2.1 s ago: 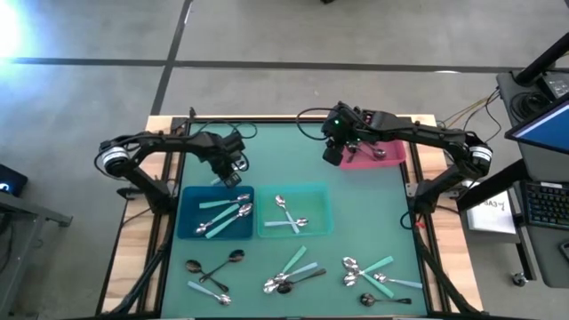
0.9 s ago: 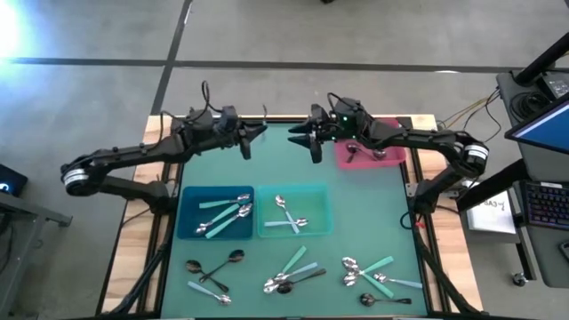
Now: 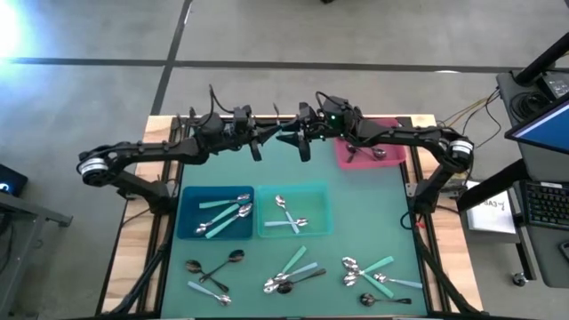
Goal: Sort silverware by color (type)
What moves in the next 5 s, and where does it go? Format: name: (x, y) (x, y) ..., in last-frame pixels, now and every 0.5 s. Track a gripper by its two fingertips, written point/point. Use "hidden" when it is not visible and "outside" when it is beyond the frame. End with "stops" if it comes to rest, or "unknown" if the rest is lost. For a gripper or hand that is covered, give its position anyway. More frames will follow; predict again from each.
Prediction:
blue-handled spoon: (277, 119) (278, 120) (279, 120) (286, 151) (294, 183) (296, 202) (290, 203) (285, 204) stops
black spoon: (222, 266) (222, 266) (222, 266) (222, 266) (222, 266) (222, 266) (222, 266) (222, 266) (222, 265) (224, 264) (235, 258)
robot's left gripper: (281, 125)/(281, 126) (281, 125)/(282, 127) (280, 129)/(282, 134) (262, 157)/(263, 162) (253, 164)/(254, 169) (248, 192)/(248, 197) (226, 250)/(225, 257) (221, 263)/(223, 270) (222, 259)/(225, 265) (222, 259)/(224, 263) (227, 267)/(227, 267)
robot's right gripper: (278, 135)/(278, 129) (276, 132)/(276, 130) (285, 135)/(285, 133) (295, 174)/(295, 172) (301, 205)/(301, 202) (307, 219)/(308, 215) (310, 229)/(313, 221) (310, 229)/(312, 222) (307, 232)/(309, 225) (300, 234)/(301, 226) (301, 234)/(301, 226)

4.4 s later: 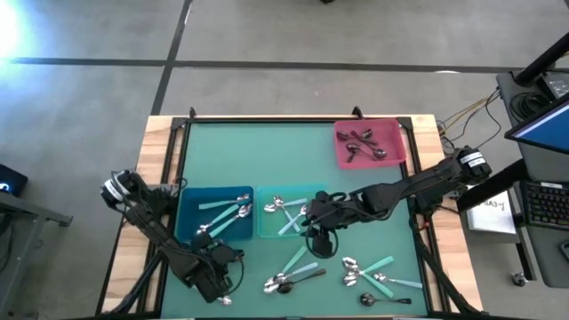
black spoon: (222, 265) (233, 259) (244, 253) (250, 239) (253, 230) (259, 225) (262, 223) (265, 221) (269, 220) hidden (354, 139)
robot's left gripper: (221, 257)/(224, 263) (226, 268)/(226, 268) (246, 250)/(246, 250) (253, 229)/(253, 229) (258, 224)/(258, 224) (265, 219)/(265, 219) (266, 217)/(266, 217) (266, 217)/(267, 217) (267, 219)/(268, 220) stops
robot's right gripper: (301, 234)/(302, 226) (301, 234)/(301, 226) (302, 226)/(303, 219) (287, 236)/(286, 228) (282, 241)/(281, 233) (266, 240)/(266, 231) (260, 230)/(261, 221) (260, 222)/(260, 222) (267, 202)/(267, 202) (312, 155)/(312, 155) (358, 132)/(358, 132)

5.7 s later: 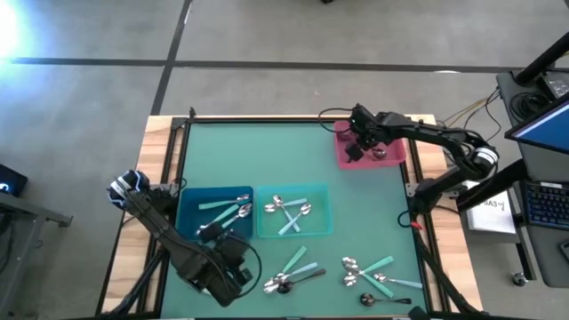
robot's left gripper: (241, 245)/(243, 249) (210, 266)/(211, 269) (205, 258)/(207, 261) (201, 249)/(203, 252) (205, 255)/(206, 257) (216, 278)/(216, 279) (220, 277)/(222, 282) (223, 271)/(226, 280) (220, 272)/(222, 278) (223, 283)/(223, 283) (249, 258)/(249, 258)
robot's right gripper: (362, 141)/(363, 140) (357, 146)/(361, 142) (348, 154)/(353, 149) (346, 155)/(351, 151) (344, 157)/(349, 153) (344, 157)/(349, 153) (345, 157)/(349, 153) (345, 157)/(349, 153) (345, 157)/(349, 153) (345, 157)/(349, 153) (328, 166)/(330, 162)

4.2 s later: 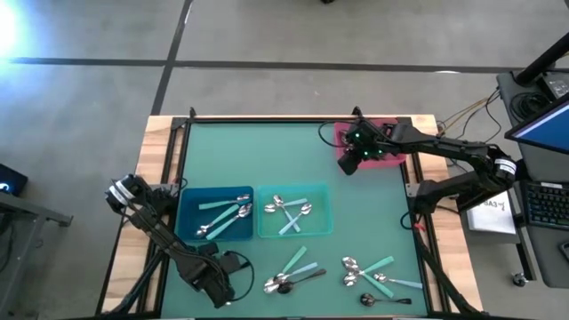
black spoon: hidden hidden hidden (280, 206) (284, 206) (285, 207) (289, 211) (293, 207) stops
robot's left gripper: (221, 276)/(221, 276) (228, 281)/(228, 281) (259, 230)/(259, 230) (282, 203)/(282, 203) (290, 203)/(290, 203) (290, 202)/(290, 202) (290, 199)/(293, 203) (282, 205)/(285, 211) (263, 224)/(266, 230) (245, 230)/(249, 236) (239, 226)/(242, 232)
robot's right gripper: (345, 157)/(349, 153) (343, 158)/(348, 154) (311, 173)/(313, 167) (299, 198)/(297, 191) (288, 200)/(286, 193) (285, 196)/(284, 196) (291, 180)/(291, 180) (303, 183)/(303, 183) (307, 200)/(307, 194) (303, 205)/(303, 200) (300, 207)/(299, 203)

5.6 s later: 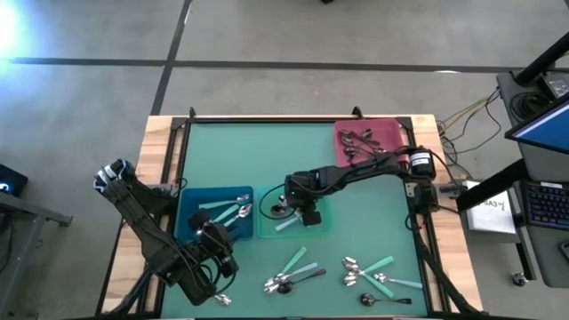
black spoon: (293, 206) (292, 204) (297, 197) (314, 169) (355, 132) (370, 137) (374, 141) stops
blue-handled spoon: (209, 293) (209, 293) (209, 293) (209, 293) (209, 293) (209, 293) (209, 293) (209, 293) (209, 293) (208, 288) (222, 280)
robot's left gripper: (237, 227)/(241, 233) (237, 227)/(240, 233) (236, 227)/(240, 233) (236, 227)/(240, 232) (236, 227)/(240, 232) (235, 228)/(239, 233) (217, 251)/(220, 257) (207, 285)/(208, 291) (207, 290)/(207, 296) (208, 287)/(209, 292) (214, 296)/(214, 297)
robot's right gripper: (299, 206)/(298, 202) (301, 206)/(301, 206) (299, 202)/(299, 201) (323, 174)/(323, 174) (362, 133)/(362, 133) (376, 140)/(377, 139) (364, 141)/(367, 138) (346, 167)/(348, 163) (343, 181)/(345, 176) stops

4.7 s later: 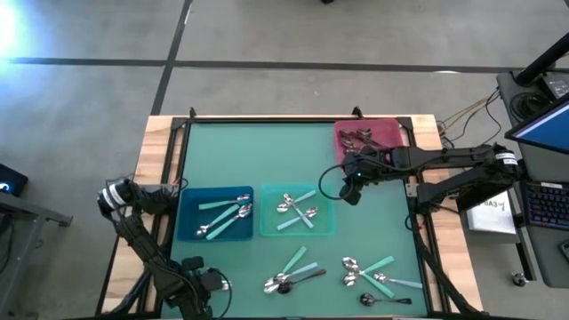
blue-handled spoon: (208, 282) (232, 278) (265, 248) (291, 218) stops
robot's left gripper: (208, 289)/(209, 290) (223, 295)/(223, 296) (264, 253)/(264, 253) (288, 214)/(288, 215) (286, 212)/(286, 216) (284, 214)/(283, 221) (285, 229)/(285, 236) stops
robot's right gripper: (343, 179)/(345, 175) (343, 179)/(345, 175) (345, 181)/(347, 177) (349, 186)/(350, 183) (349, 201)/(350, 199) (359, 236)/(360, 233) (377, 257)/(376, 254) (378, 271)/(378, 267) (380, 269)/(378, 262) (381, 268)/(377, 261) (377, 274)/(373, 267)

